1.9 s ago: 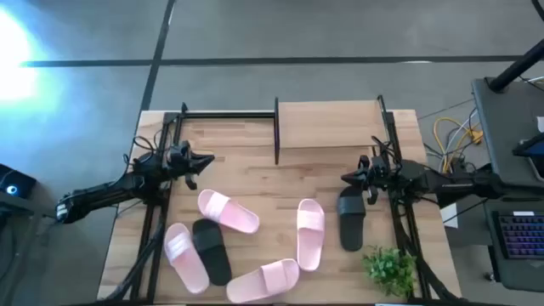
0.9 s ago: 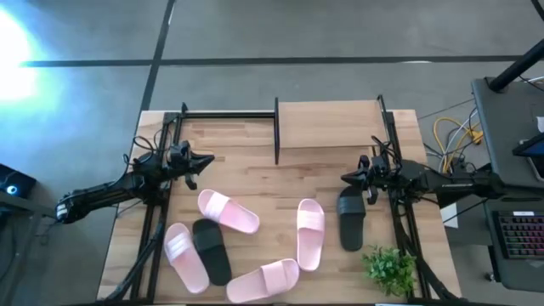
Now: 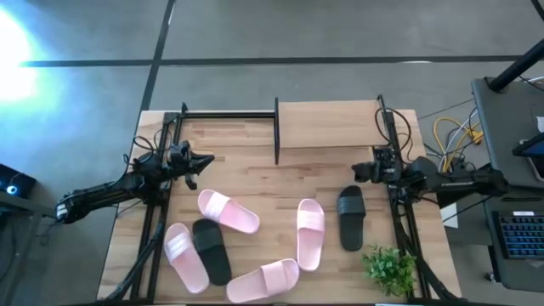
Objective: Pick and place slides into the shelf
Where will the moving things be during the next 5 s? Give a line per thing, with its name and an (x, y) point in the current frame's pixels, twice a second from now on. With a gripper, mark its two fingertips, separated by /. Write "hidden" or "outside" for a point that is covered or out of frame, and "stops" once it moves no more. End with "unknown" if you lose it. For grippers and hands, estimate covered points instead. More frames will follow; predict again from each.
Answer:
black slide sandal: (351, 218) (351, 218) (351, 218) (351, 218) (351, 218) (351, 217) (348, 216) (337, 217) (319, 184) (303, 140) (299, 126)
robot's right gripper: (351, 167)/(351, 167) (329, 167)/(329, 167) (339, 191)/(341, 188) (347, 228)/(349, 219) (358, 218)/(361, 208) (354, 213)/(356, 203) (351, 206)/(353, 197) (350, 198)/(350, 198) (314, 170)/(315, 170) (300, 115)/(300, 114) (297, 115)/(297, 114)

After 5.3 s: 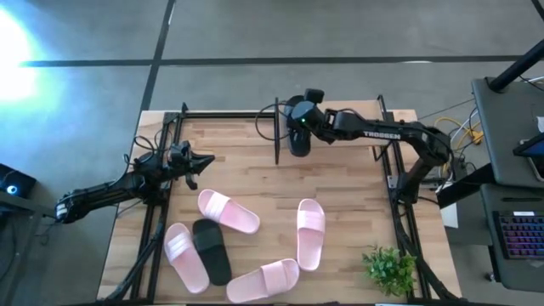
black slide sandal: (298, 126) (291, 124) (292, 117) (293, 115) (292, 118) (290, 117) (292, 114) (296, 110) (297, 122) (293, 117) (292, 117)
robot's right gripper: (297, 109)/(297, 109) (291, 107)/(291, 107) (295, 102)/(295, 102) (297, 100)/(297, 99) (293, 105)/(294, 101) (292, 104)/(295, 96) (295, 106)/(299, 98) (302, 106)/(306, 103) (303, 114)/(306, 109) (293, 108)/(297, 100) (300, 115)/(305, 108)

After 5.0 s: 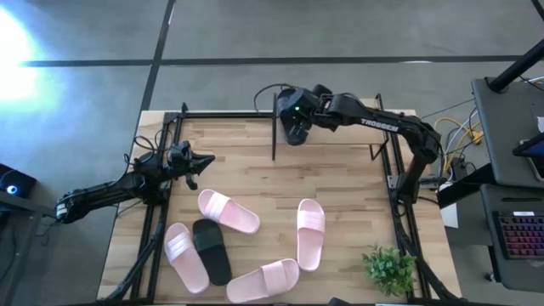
robot's left gripper: (215, 159)/(215, 159) (215, 159)/(215, 159) (215, 159)/(215, 159) (215, 159)/(215, 159) (215, 159)/(215, 159) (215, 159)/(215, 159) (198, 146)/(198, 146) (190, 144)/(190, 144) (223, 187)/(223, 187) (225, 215)/(225, 215) (208, 243)/(208, 243)
robot's right gripper: (300, 115)/(305, 108) (317, 115)/(318, 115) (308, 119)/(308, 119) (298, 121)/(298, 121) (305, 119)/(305, 118) (309, 117)/(309, 116) (304, 127)/(304, 127) (299, 141)/(299, 141) (306, 148)/(307, 148) (313, 157)/(313, 157) (330, 165)/(330, 165)

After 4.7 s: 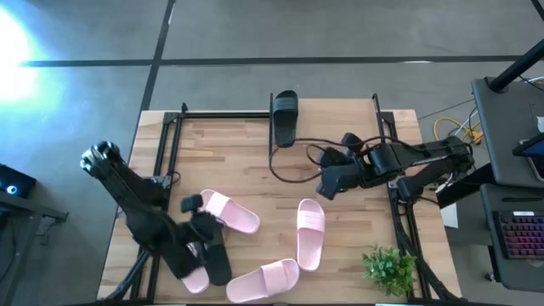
black slide sandal: (212, 252) (212, 252) (212, 252) (211, 251) (210, 248) (209, 239) (213, 243) (247, 214) (292, 147) (309, 125) (316, 113)
robot's left gripper: (222, 225)/(222, 225) (208, 255)/(208, 255) (204, 257)/(209, 267) (202, 250)/(209, 260) (197, 238)/(203, 245) (199, 228)/(202, 231) (203, 231)/(203, 231) (236, 187)/(236, 187) (280, 118)/(280, 118) (305, 95)/(305, 95) (311, 99)/(311, 99)
robot's right gripper: (323, 163)/(323, 163) (330, 166)/(331, 166) (335, 172)/(336, 169) (342, 188)/(345, 179) (349, 189)/(353, 181) (348, 189)/(353, 181) (348, 189)/(353, 181) (350, 173)/(354, 169) (366, 142)/(370, 138) (380, 123)/(383, 120) (381, 114)/(385, 112)

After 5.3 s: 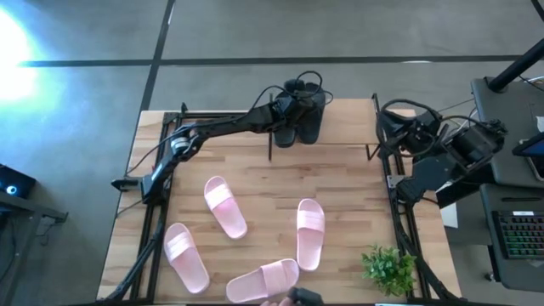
robot's left gripper: (305, 97)/(305, 97) (304, 98)/(304, 102) (303, 93)/(305, 99) (305, 96)/(307, 104) (297, 101)/(299, 109) (262, 115)/(265, 119) (245, 136)/(247, 137) (243, 136)/(245, 138) (243, 134)/(245, 136) (243, 134)/(245, 136) (251, 151)/(252, 154)
robot's right gripper: (380, 114)/(383, 112) (373, 118)/(379, 115) (370, 119)/(378, 115) (369, 123)/(377, 120) (369, 127)/(377, 123) (363, 125)/(365, 124) (347, 115)/(347, 115) (330, 111)/(330, 111) (322, 106)/(322, 106) (328, 109)/(328, 109) (343, 109)/(343, 109)

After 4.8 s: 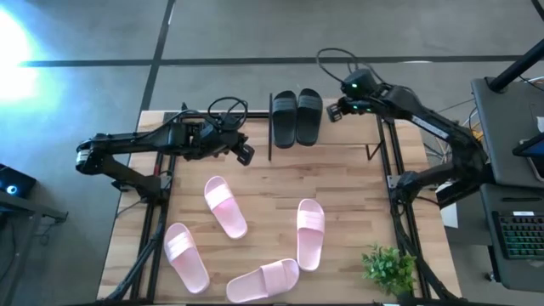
pink slide sandal: (186, 258) (186, 258) (186, 258) (186, 258) (186, 258) (186, 256) (186, 254) (185, 252) (231, 204) (276, 156) (303, 128)
robot's left gripper: (244, 135)/(246, 137) (251, 178)/(252, 181) (243, 174)/(245, 177) (220, 197)/(222, 199) (187, 243)/(189, 246) (182, 252)/(188, 261) (175, 245)/(182, 252) (178, 241)/(179, 241) (227, 210)/(227, 211) (286, 129)/(286, 129) (302, 112)/(302, 112)
robot's right gripper: (337, 104)/(337, 104) (341, 136)/(341, 136) (340, 145)/(340, 145) (338, 160)/(338, 160) (337, 161)/(338, 161) (337, 161)/(337, 161) (338, 161)/(338, 161) (338, 161)/(338, 161) (343, 155)/(343, 155) (361, 129)/(361, 129) (361, 121)/(361, 121)

